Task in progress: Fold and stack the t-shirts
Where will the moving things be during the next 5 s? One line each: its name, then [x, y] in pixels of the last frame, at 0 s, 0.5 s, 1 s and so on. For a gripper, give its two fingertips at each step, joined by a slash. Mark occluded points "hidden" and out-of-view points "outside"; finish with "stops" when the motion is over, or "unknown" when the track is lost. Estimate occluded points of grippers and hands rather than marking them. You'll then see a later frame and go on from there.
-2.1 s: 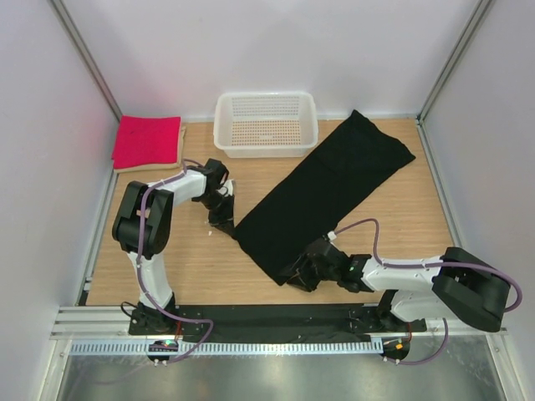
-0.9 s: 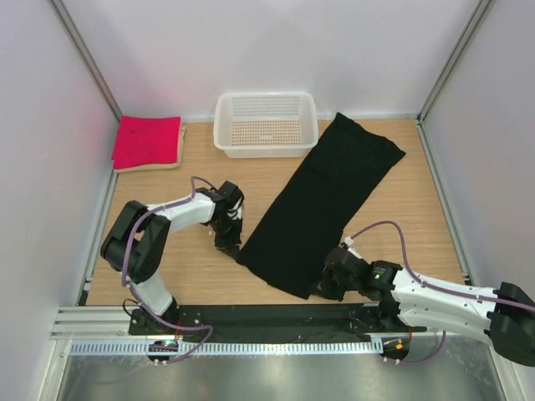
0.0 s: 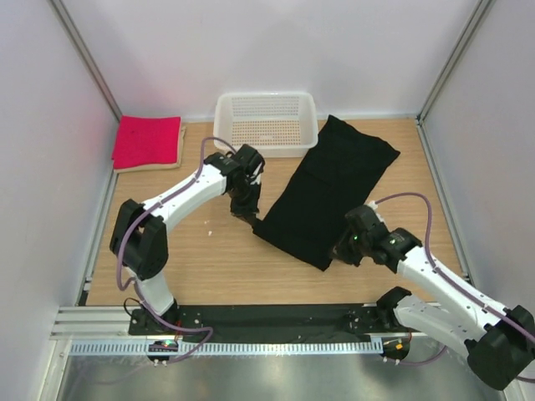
black t-shirt: [328, 192] [333, 184] [335, 181] [335, 181] [335, 180] [336, 179] [336, 178] [336, 178] [336, 180] [333, 200] [333, 206]
robot's left gripper: [255, 225]/[255, 225] [282, 186]/[282, 186] [292, 176]/[292, 176] [297, 172]/[297, 172] [299, 170]/[299, 170] [302, 168]/[302, 168] [293, 168]/[306, 167] [257, 174]/[273, 174] [255, 196]/[270, 198] [255, 197]/[269, 198] [264, 209]/[278, 211]
robot's right gripper: [328, 254]/[328, 254] [355, 220]/[355, 220] [362, 210]/[362, 210] [362, 202]/[362, 202] [362, 201]/[362, 201] [363, 201]/[363, 201] [367, 189]/[370, 192] [348, 180]/[359, 185] [320, 220]/[331, 223] [322, 247]/[333, 249] [338, 229]/[350, 234]

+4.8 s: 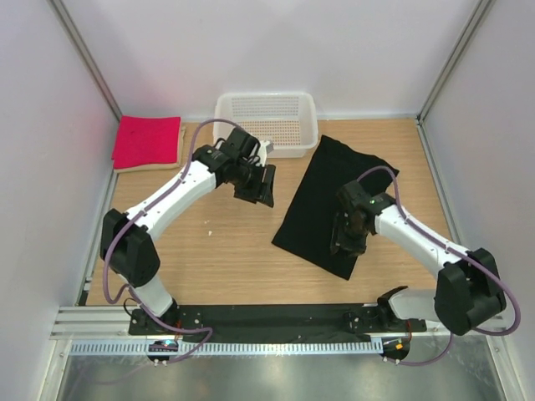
black t-shirt: [333, 206] [333, 206] [332, 207] [327, 215] [321, 222] [318, 226] [324, 223] [335, 219] stops
robot's left gripper: [259, 203]/[273, 205] [281, 220]/[289, 221] [281, 238]/[283, 238] [279, 250]/[281, 250] [271, 262]/[273, 262] [257, 251]/[269, 254] [260, 240]/[274, 244] [255, 239]/[269, 241] [254, 236]/[268, 236] [261, 242]/[273, 241] [270, 250]/[270, 250]
robot's right gripper: [332, 252]/[345, 255] [338, 212]/[350, 217] [343, 211]/[354, 216] [342, 250]/[351, 255] [338, 267]/[347, 273] [335, 204]/[351, 208] [339, 191]/[354, 195] [358, 188]/[373, 196] [355, 194]/[374, 202] [339, 207]/[358, 214] [335, 202]/[352, 207]

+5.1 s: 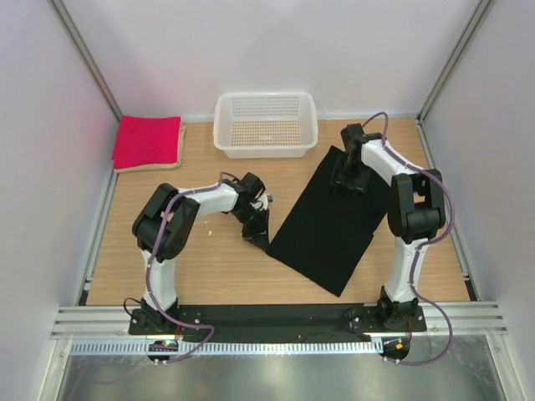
black t-shirt: [335, 221] [318, 228] [304, 237] [290, 240] [277, 239] stops
robot's left gripper: [270, 252]/[270, 252] [255, 265]/[255, 265] [246, 283]/[246, 283] [239, 296]/[239, 296] stops
robot's right gripper: [334, 193]/[351, 197] [321, 186]/[337, 188] [302, 196]/[319, 196] [280, 198]/[297, 196] [250, 194]/[266, 192] [282, 188]/[302, 186] [319, 277]/[336, 279] [318, 294]/[331, 298] [314, 298]/[325, 303] [318, 299]/[318, 299] [319, 292]/[319, 292]

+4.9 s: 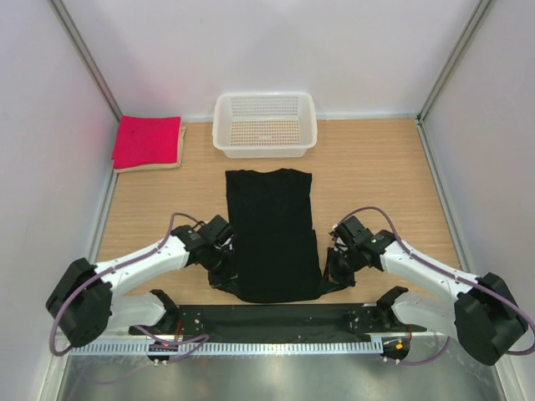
black t-shirt: [273, 236] [273, 238] [273, 239] [272, 227] [272, 222] [272, 231] [271, 242] [271, 238] [269, 231] [268, 223] [270, 215]
robot's left gripper: [240, 294]/[240, 294] [237, 300]/[237, 300] [232, 295]/[232, 295] [229, 234]/[229, 234] [232, 209]/[232, 209] [220, 263]/[220, 263] [217, 283]/[217, 283] [219, 271]/[219, 271] [229, 222]/[229, 222] [230, 193]/[230, 193] [237, 182]/[237, 182]
robot's right gripper: [319, 292]/[319, 293] [323, 297]/[323, 297] [323, 285]/[324, 285] [309, 232]/[309, 232] [307, 208]/[308, 208] [319, 265]/[319, 265] [319, 284]/[319, 284] [315, 275]/[315, 275] [312, 232]/[312, 232] [307, 208]/[307, 208] [307, 196]/[308, 197]

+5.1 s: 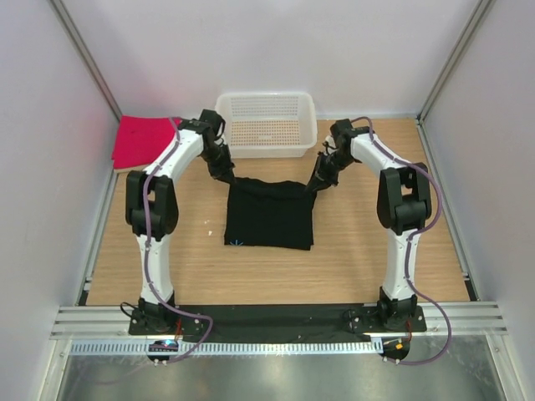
black t-shirt: [270, 213] [270, 213] [270, 215] [272, 221] [275, 231] [277, 242] [276, 240] [274, 237] [273, 234] [273, 230] [275, 226]
robot's left gripper: [236, 184]/[236, 184] [214, 179]/[226, 175] [243, 222]/[246, 221] [244, 255]/[248, 254] [235, 219]/[248, 217] [233, 216]/[244, 214] [240, 212]/[248, 211] [244, 205]/[244, 205] [239, 199]/[239, 199] [244, 183]/[244, 183] [246, 187]/[246, 187]
robot's right gripper: [306, 192]/[308, 193] [314, 174]/[328, 180] [285, 222]/[298, 223] [301, 257]/[313, 257] [313, 219]/[331, 222] [309, 212]/[325, 214] [306, 215]/[319, 216] [311, 212]/[311, 212] [308, 206]/[308, 206] [305, 200]/[305, 200] [312, 197]/[312, 197]

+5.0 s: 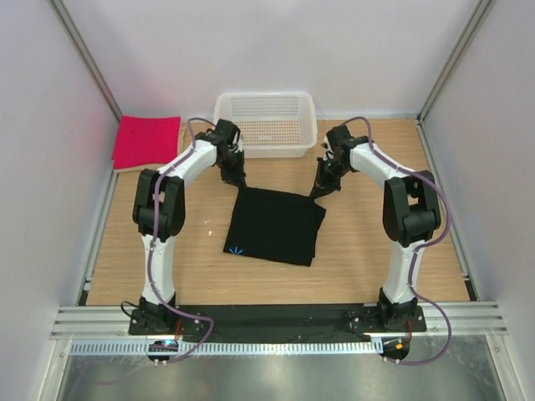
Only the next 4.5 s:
black t-shirt: [275, 226] [280, 219] [281, 218] [281, 218] [281, 218] [287, 219] stops
robot's left gripper: [246, 187]/[246, 187] [236, 184]/[241, 183] [247, 184]/[250, 184] [251, 216]/[253, 216] [255, 213]/[260, 212] [245, 237]/[252, 236] [232, 184]/[252, 182] [244, 186]/[261, 186] [255, 189]/[269, 191] [264, 192]/[264, 192]
robot's right gripper: [312, 197]/[312, 197] [317, 188]/[323, 189] [316, 190]/[322, 191] [325, 211]/[326, 211] [311, 194]/[313, 195] [325, 211]/[327, 212] [327, 189]/[337, 191] [333, 208]/[344, 211] stops

